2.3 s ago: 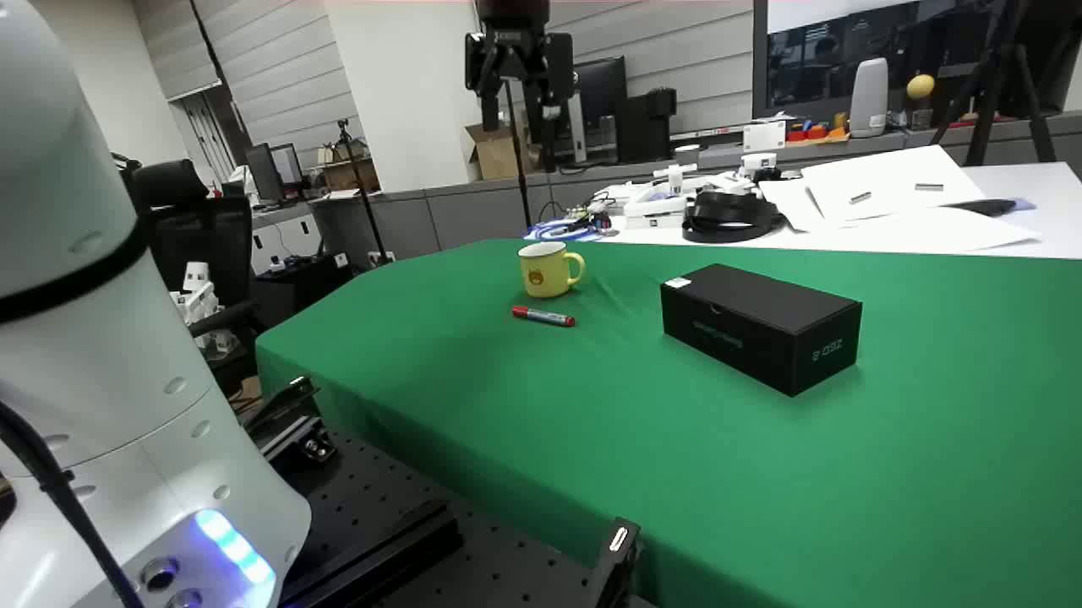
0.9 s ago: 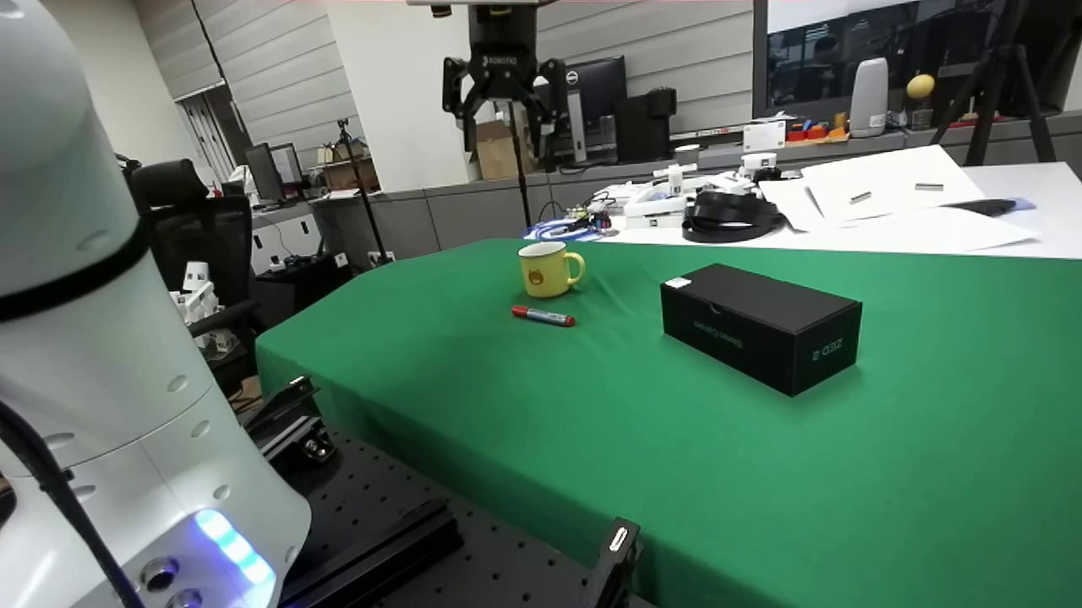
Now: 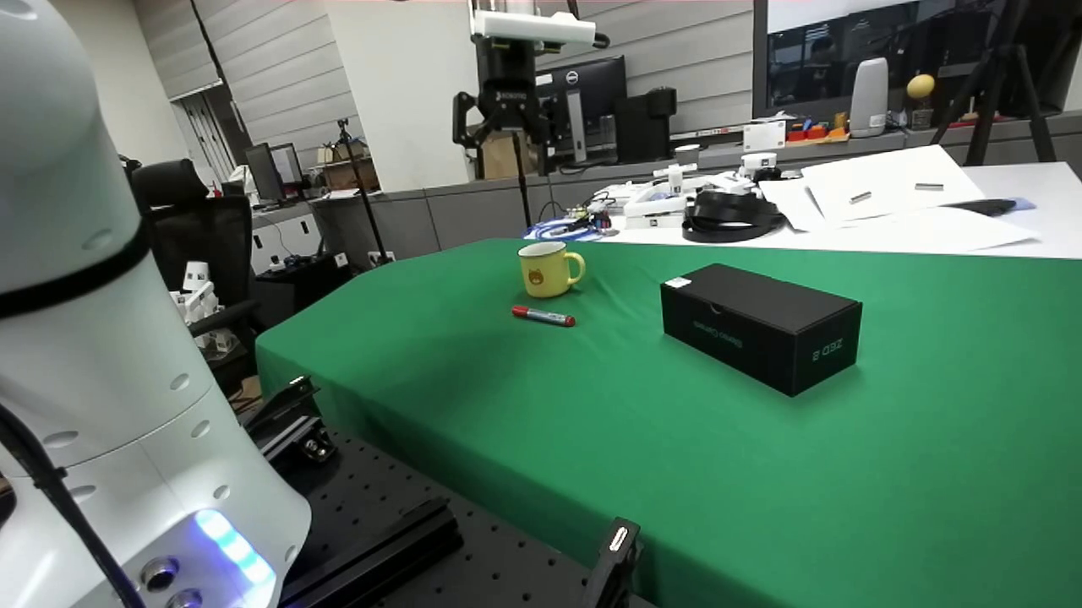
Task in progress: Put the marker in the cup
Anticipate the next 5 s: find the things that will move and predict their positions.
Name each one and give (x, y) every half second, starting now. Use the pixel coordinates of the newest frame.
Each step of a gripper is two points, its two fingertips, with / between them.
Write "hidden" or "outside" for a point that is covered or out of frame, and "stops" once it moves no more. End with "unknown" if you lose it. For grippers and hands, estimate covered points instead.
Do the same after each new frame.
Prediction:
gripper: (542, 175)/(485, 178) (537, 175)/(484, 177) (538, 176)/(485, 178) (571, 177)/(526, 191) (584, 214)/(542, 229) (572, 253)/(529, 266) (571, 260)/(528, 272) (567, 269)/(525, 281) (565, 289)/(522, 302) (562, 304)/(524, 316) (554, 316)/(537, 321)

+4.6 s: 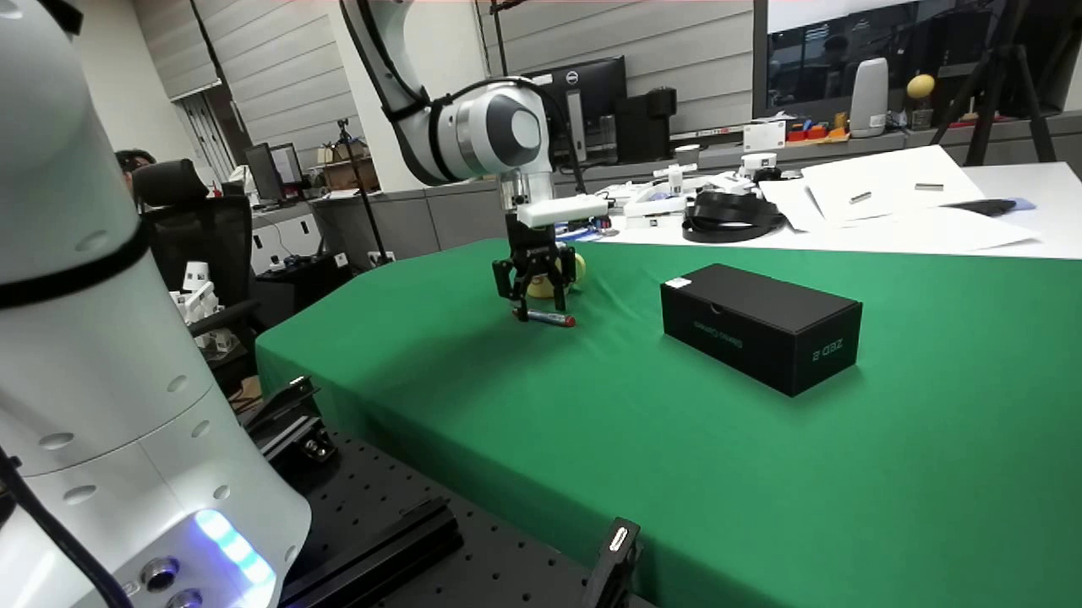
red marker: (543, 316) (543, 318) (544, 319) (544, 298) (544, 277) (538, 250) (528, 223) (523, 202) (522, 191) stops
gripper: (560, 308)/(526, 319) (552, 317)/(539, 321) (552, 319)/(542, 321) (554, 307)/(544, 309) (552, 282)/(542, 283) (547, 252)/(539, 253) (535, 224)/(529, 227) (531, 208)/(526, 211) (527, 195)/(522, 198) stops

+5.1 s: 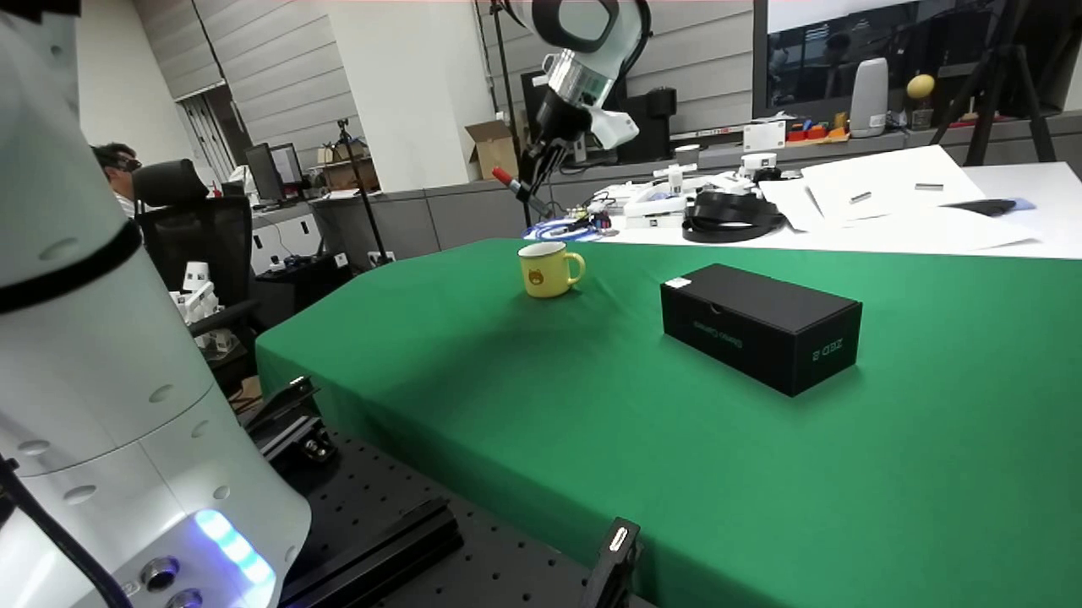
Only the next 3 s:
red marker: (522, 191) (522, 192) (522, 203) (524, 212) (527, 232) (534, 252) (539, 263)
gripper: (528, 198)/(523, 201) (528, 198)/(523, 201) (528, 208)/(524, 211) (528, 215)/(525, 219) (532, 237)/(528, 241) (536, 244)/(528, 253) (542, 207)/(529, 224)

